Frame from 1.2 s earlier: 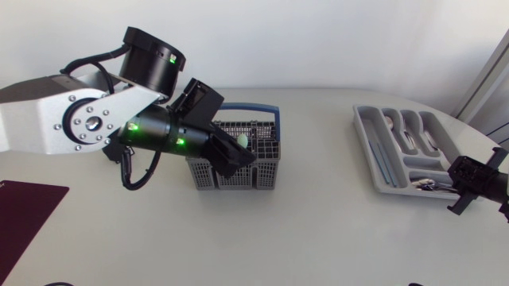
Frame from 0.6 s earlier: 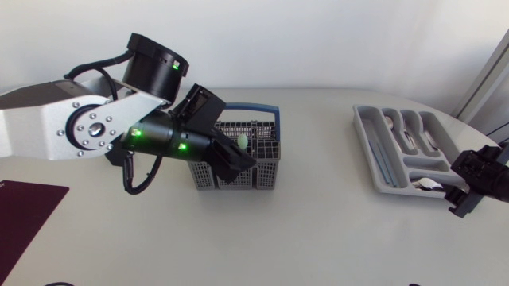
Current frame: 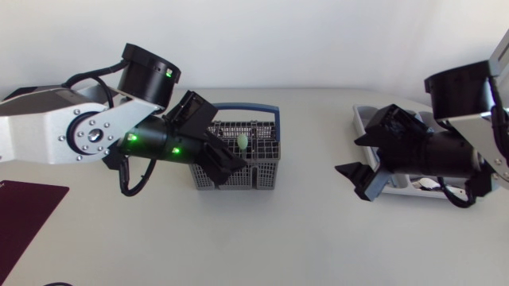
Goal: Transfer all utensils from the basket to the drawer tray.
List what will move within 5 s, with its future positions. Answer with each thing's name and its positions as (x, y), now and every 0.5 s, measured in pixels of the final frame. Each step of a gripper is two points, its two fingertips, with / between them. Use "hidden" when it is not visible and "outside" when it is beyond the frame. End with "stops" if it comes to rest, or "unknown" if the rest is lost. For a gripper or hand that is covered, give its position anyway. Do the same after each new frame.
light green plastic spoon: (242, 156) (242, 156) (242, 156) hidden hidden (241, 144) (261, 120) (311, 116) hidden hidden hidden
robot's left gripper: (223, 149)/(243, 168) (212, 146)/(230, 165) (210, 147)/(227, 165) (207, 151)/(224, 169) (206, 152)/(223, 170) (206, 153)/(223, 170) (206, 154)/(223, 172) (199, 152)/(216, 170) (194, 152)/(212, 171) (186, 153)/(204, 172) (171, 152)/(189, 169)
robot's right gripper: (330, 169)/(351, 142) (270, 153)/(289, 134) (237, 148)/(252, 135) (233, 146)/(244, 138) (233, 143)/(234, 142) (232, 130)/(233, 130) (247, 102)/(247, 102) (326, 107)/(327, 107) (430, 140)/(431, 140) (454, 160)/(455, 159) (435, 181)/(449, 173)

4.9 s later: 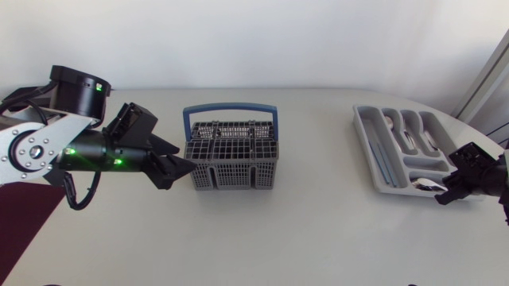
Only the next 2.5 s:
robot's left gripper: (175, 153)/(193, 171) (154, 149)/(174, 164) (127, 143)/(151, 158) (107, 151)/(139, 169) (88, 155)/(125, 176) (71, 167)/(114, 181)
robot's right gripper: (439, 177)/(449, 172) (434, 175)/(464, 157) (385, 157)/(420, 138) (362, 154)/(400, 138) (377, 155)/(421, 138) (390, 164)/(439, 152)

